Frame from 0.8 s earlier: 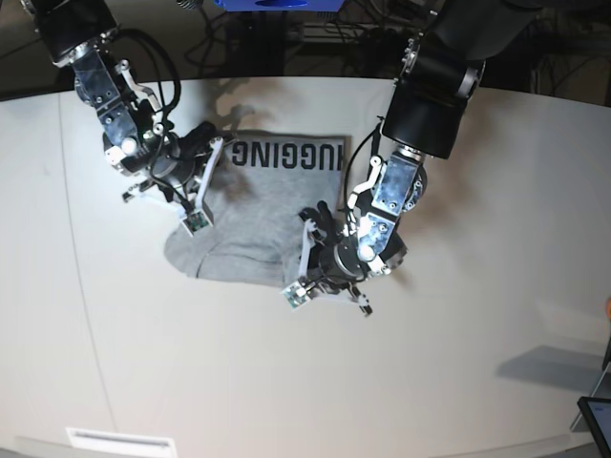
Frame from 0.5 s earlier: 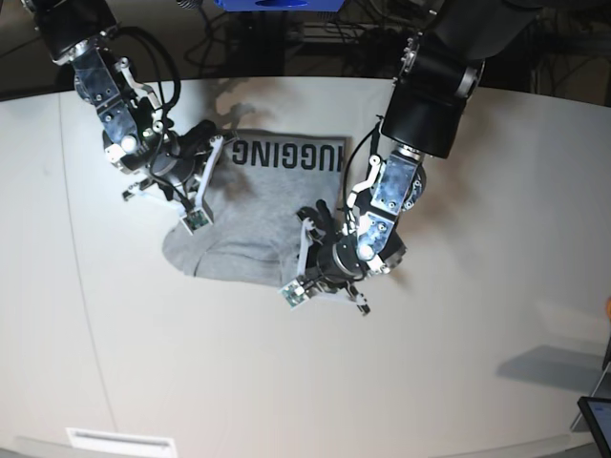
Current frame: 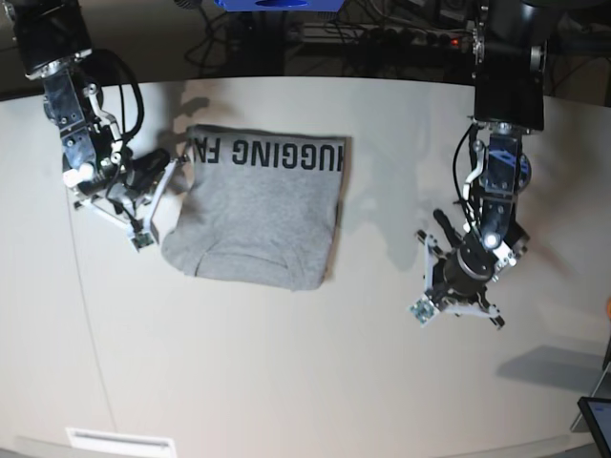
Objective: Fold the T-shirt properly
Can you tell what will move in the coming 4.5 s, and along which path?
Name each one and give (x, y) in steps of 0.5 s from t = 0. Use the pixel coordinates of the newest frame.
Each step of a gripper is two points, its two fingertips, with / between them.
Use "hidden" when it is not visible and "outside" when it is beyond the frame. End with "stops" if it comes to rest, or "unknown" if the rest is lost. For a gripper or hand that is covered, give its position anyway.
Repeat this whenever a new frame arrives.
robot's left gripper: (436, 301)/(433, 298) (466, 220)/(463, 217) (350, 197)/(347, 193) (344, 170)/(341, 167) (363, 193)/(360, 190) (372, 197)/(371, 195) (380, 101)/(378, 100) (394, 31)/(392, 30) outside outside
robot's right gripper: (151, 196)/(150, 196) (163, 230)/(163, 230) (225, 178)/(225, 178) (234, 158)/(234, 158) (222, 184)/(221, 185) (186, 226)/(186, 226) (184, 130)/(183, 130) (162, 45)/(161, 45) outside (181, 13)/(180, 13)

